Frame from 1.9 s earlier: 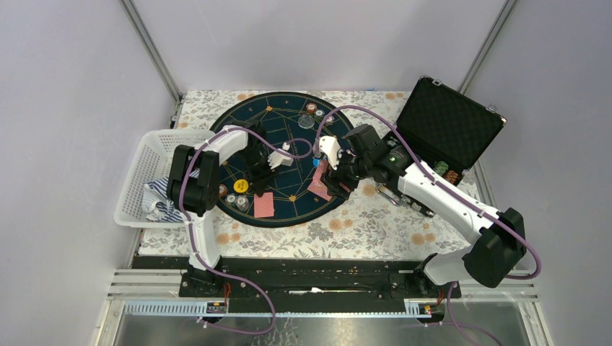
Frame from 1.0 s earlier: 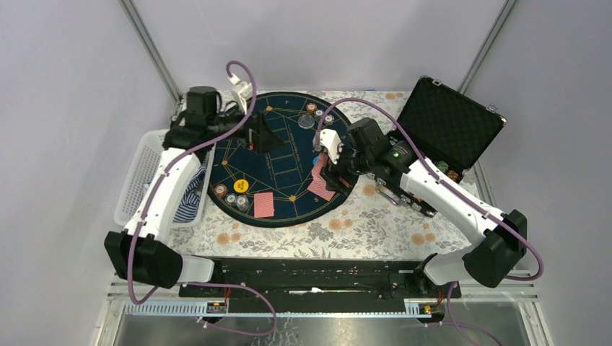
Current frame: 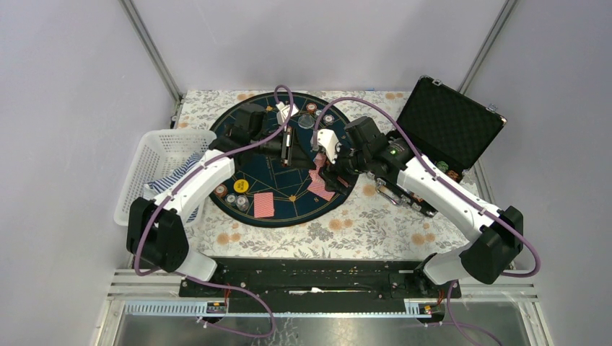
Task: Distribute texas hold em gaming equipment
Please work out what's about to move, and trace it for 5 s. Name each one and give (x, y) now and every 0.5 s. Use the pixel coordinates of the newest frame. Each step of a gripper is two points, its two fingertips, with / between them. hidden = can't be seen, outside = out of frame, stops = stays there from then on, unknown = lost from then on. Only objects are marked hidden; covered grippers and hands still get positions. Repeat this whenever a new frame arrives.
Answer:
red-backed card deck: (320, 164) (320, 164) (320, 164) (320, 164) (325, 160) (331, 155) stops
red-backed playing card: (319, 163) (319, 163) (316, 162) (302, 156) (280, 129) (278, 103) (293, 95) (293, 96) (297, 102) stops
left gripper: (315, 168)/(317, 164) (315, 168)/(317, 166) (313, 165)/(314, 163) (297, 156)/(298, 154) (273, 131)/(274, 129) (272, 105)/(273, 103) (289, 98)/(290, 96) (290, 99)/(291, 97) (293, 106)/(295, 102) (286, 108)/(291, 98) (283, 108)/(293, 99)
right gripper: (318, 171)/(326, 176) (318, 171)/(326, 176) (318, 171)/(326, 176) (319, 171)/(327, 176) (324, 165)/(331, 171) (331, 157)/(337, 164) (333, 156)/(338, 162) (333, 156)/(338, 162) (333, 156)/(338, 162) (333, 156)/(339, 163) (335, 161)/(340, 167)

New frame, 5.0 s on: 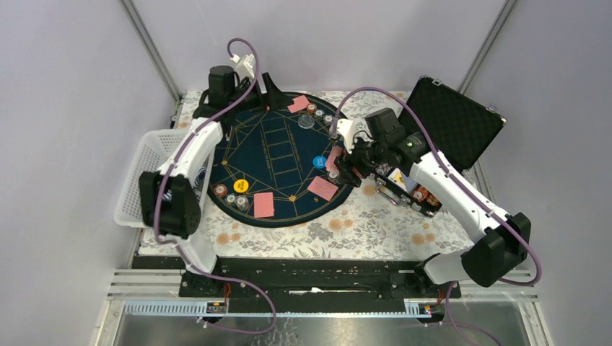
red-backed card deck: (334, 159) (329, 166) (325, 173) stops
red-backed playing card: (334, 159) (329, 166) (324, 173) (323, 175) (323, 175) (320, 173) (319, 172) (314, 167) (297, 155) (308, 172) (325, 193)
left gripper: (283, 108)/(294, 99) (295, 136)/(302, 128) (306, 163)/(310, 156) (317, 175)/(319, 170) (320, 178)/(321, 175) (315, 173)/(316, 171) (316, 174)/(317, 172) (308, 169)/(309, 167) (288, 159)/(289, 157) (300, 174)/(301, 172) (316, 193)/(318, 189)
right gripper: (335, 162)/(340, 167) (330, 170)/(337, 175) (326, 179)/(333, 184) stops

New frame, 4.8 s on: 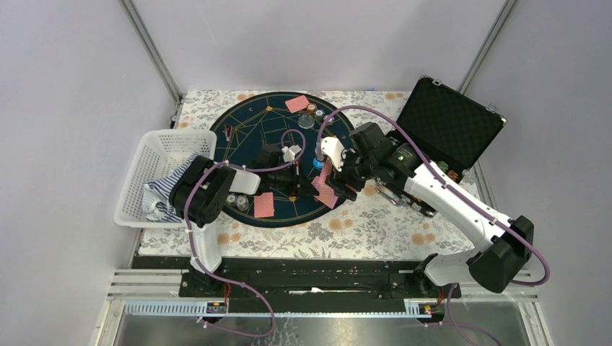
red-backed playing card: (325, 173) (325, 174) (325, 177) (323, 179) (320, 180) (319, 180) (319, 178) (318, 178) (318, 177) (306, 170) (284, 174)
left gripper: (318, 194)/(318, 192) (313, 191)/(318, 184) (292, 173)/(301, 168) (313, 183)/(316, 178) (319, 186)/(321, 182) (312, 179)/(314, 175) (318, 182)/(320, 178) (315, 181)/(316, 179) (316, 179)/(317, 177) (300, 172)/(301, 170) (276, 174)/(277, 172)

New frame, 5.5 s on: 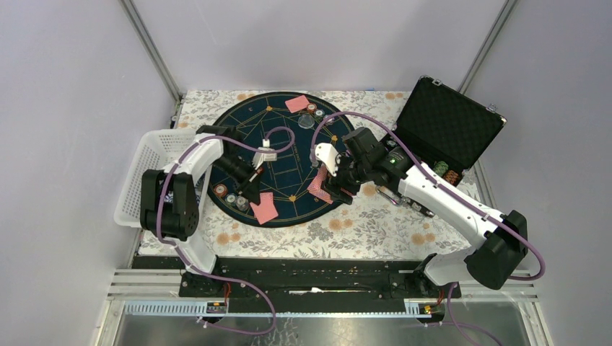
red-backed playing card: (318, 178) (318, 178) (318, 178) (318, 178) (318, 177) (318, 177) (318, 177) (318, 176) (315, 175) (305, 167) (298, 141)
left gripper: (257, 205)/(259, 204) (256, 203)/(258, 202) (256, 200)/(266, 196) (257, 167)/(273, 165) (296, 172)/(306, 166) (318, 175)/(320, 170) (315, 179)/(317, 175) (316, 182)/(317, 180) (313, 181)/(314, 179) (298, 173)/(299, 171) (291, 146)/(292, 144)

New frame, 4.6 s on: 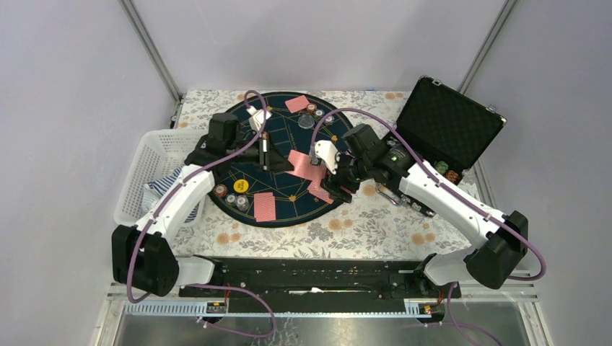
red-backed card deck: (319, 177) (327, 169) (334, 160) (334, 159) (332, 161) (330, 162) (327, 162) (324, 162) stops
red-backed playing card: (301, 164) (297, 132) (293, 100) (294, 98) (296, 100) stops
red-backed playing card: (318, 177) (326, 169) (334, 160) (334, 159) (332, 161) (330, 162) (327, 162) (323, 162) stops
left gripper: (293, 170)/(294, 168) (290, 137)/(291, 135) (288, 104)/(289, 102) (289, 102)/(291, 98) (289, 105)/(292, 100) (288, 109)/(293, 102) (293, 121)/(298, 113) (303, 140)/(307, 133) (313, 158)/(315, 152) (315, 163)/(317, 159) (316, 165)/(317, 162)
right gripper: (320, 183)/(327, 187) (327, 173)/(334, 178) (334, 164)/(340, 169) (334, 162)/(340, 168) (332, 162)/(338, 168) (330, 162)/(336, 169) (327, 163)/(334, 170) (323, 165)/(330, 171) stops

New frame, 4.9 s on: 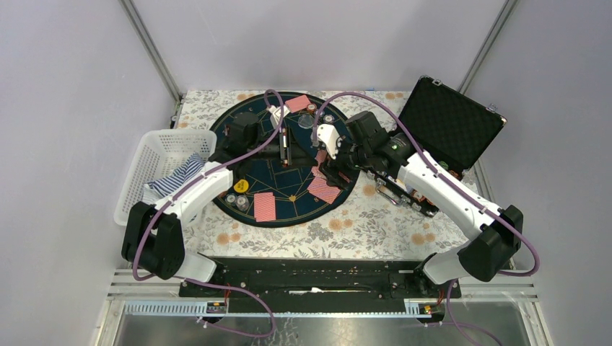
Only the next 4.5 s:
red-backed card deck: (320, 162) (320, 162) (320, 162) (320, 162) (320, 162) (320, 162) (320, 162) (320, 162) (329, 159) (339, 157)
red-backed playing card: (319, 162) (318, 160) (318, 159) (317, 157) (317, 156) (316, 155) (301, 146) (274, 129) hidden hidden
left gripper: (317, 165)/(318, 162) (313, 161)/(314, 158) (316, 160)/(317, 158) (308, 159)/(309, 156) (308, 159)/(309, 157) (308, 159)/(309, 157) (293, 151)/(294, 149) (265, 134)/(266, 132) (266, 130)/(268, 128) (269, 126)/(272, 125)
right gripper: (319, 167)/(326, 172) (319, 168)/(326, 173) (319, 168)/(326, 173) (319, 167)/(326, 172) (319, 167)/(326, 172) (319, 166)/(326, 171) (319, 166)/(326, 171) (319, 166)/(326, 171) (328, 163)/(335, 168) (338, 159)/(344, 165)

